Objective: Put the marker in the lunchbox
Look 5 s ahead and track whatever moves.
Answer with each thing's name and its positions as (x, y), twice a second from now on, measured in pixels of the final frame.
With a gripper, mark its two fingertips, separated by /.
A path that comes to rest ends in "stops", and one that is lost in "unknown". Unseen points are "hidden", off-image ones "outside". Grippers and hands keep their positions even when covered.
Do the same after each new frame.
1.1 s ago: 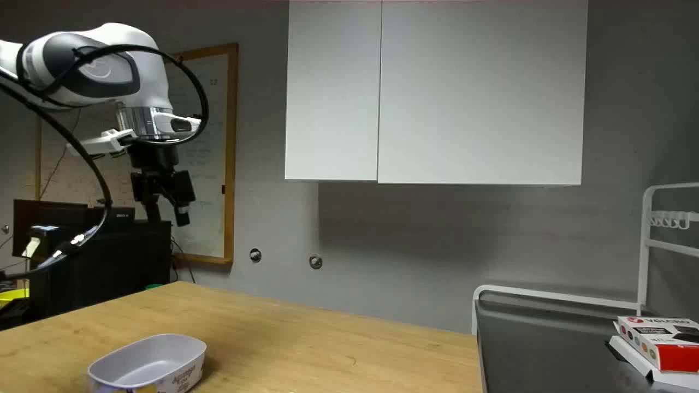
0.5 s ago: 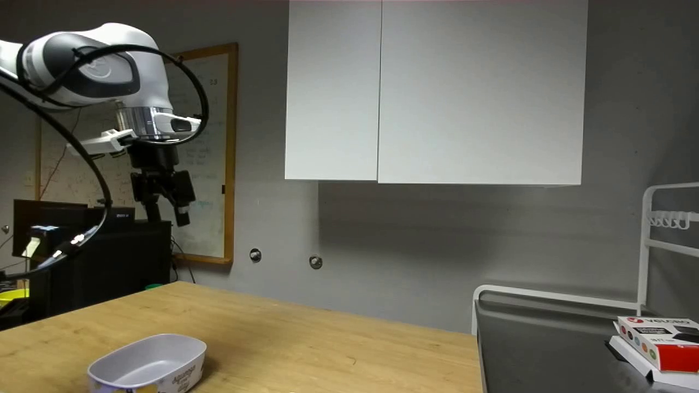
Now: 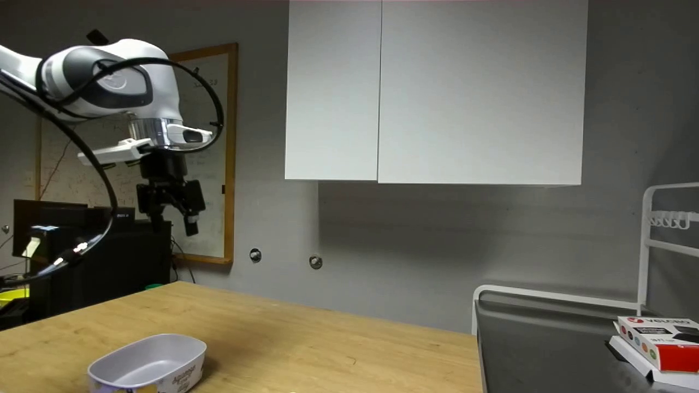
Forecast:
gripper: (192, 235)/(160, 234) (245, 278)/(206, 280) (290, 325)/(248, 324) (324, 362)/(281, 359) (347, 382)/(302, 380) (339, 376)/(295, 373) (318, 381)/(272, 380) (303, 392)/(256, 392) outside outside outside

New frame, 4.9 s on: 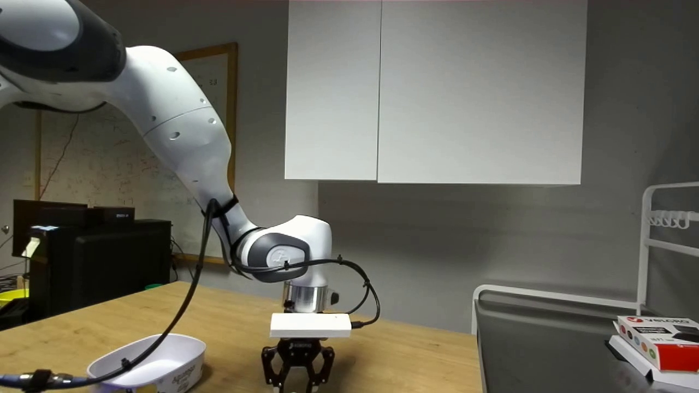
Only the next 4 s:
white marker with black cap: hidden hidden (298, 381) (271, 346) (243, 311) (216, 280) (194, 304) (172, 328) (156, 346)
gripper: outside outside (308, 371)/(298, 372) (293, 300)/(285, 299) (264, 259)/(259, 257) (241, 272)/(240, 270) (219, 290)/(220, 287) (203, 301)/(205, 298) (191, 337)/(194, 336)

